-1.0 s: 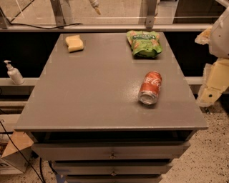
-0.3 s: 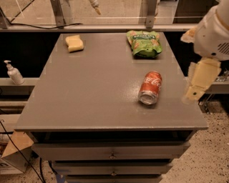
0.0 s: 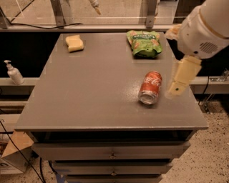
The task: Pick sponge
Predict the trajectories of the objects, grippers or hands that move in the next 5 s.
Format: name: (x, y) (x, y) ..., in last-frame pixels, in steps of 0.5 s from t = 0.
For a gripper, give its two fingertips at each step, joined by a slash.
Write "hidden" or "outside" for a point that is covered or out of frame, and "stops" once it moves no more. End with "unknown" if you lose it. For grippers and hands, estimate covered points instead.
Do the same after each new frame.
robot gripper: (169, 96)/(165, 36) (165, 94)/(164, 35) (148, 85)/(152, 31) (127, 73)/(134, 25) (107, 63)/(117, 20) (104, 63)/(115, 21) (96, 62)/(109, 23) (83, 58)/(98, 25) (71, 56)/(88, 28) (71, 58)/(88, 32) (67, 60)/(85, 36)

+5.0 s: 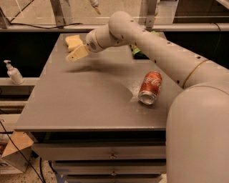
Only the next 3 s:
robot gripper: (67, 60)/(85, 36) (64, 59)/(82, 36) (62, 57)/(80, 36) (62, 55)/(79, 35) (61, 52)/(78, 34) (63, 49)/(76, 35) (66, 46)/(70, 39)

